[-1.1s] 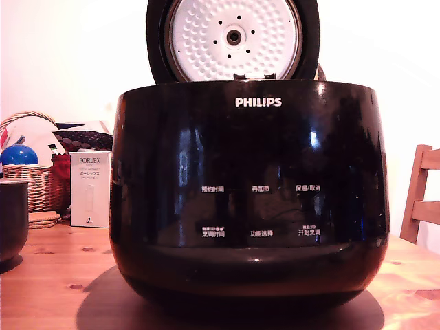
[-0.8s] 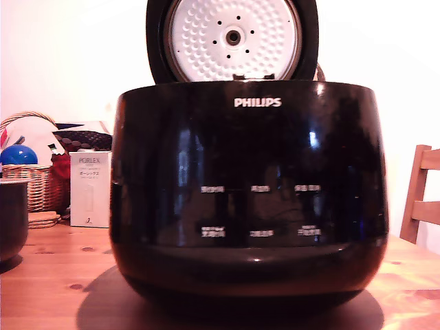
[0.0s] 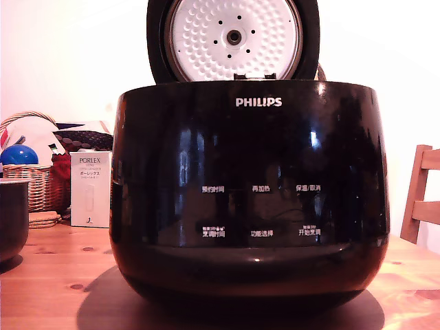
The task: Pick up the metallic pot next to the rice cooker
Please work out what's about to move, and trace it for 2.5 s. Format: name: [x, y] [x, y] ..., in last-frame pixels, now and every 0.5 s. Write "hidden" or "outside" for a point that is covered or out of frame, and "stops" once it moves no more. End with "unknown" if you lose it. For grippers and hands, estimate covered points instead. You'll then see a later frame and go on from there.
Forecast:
dark metallic pot: [8, 220] [8, 220] [8, 220] [8, 220] [7, 217] [2, 187]

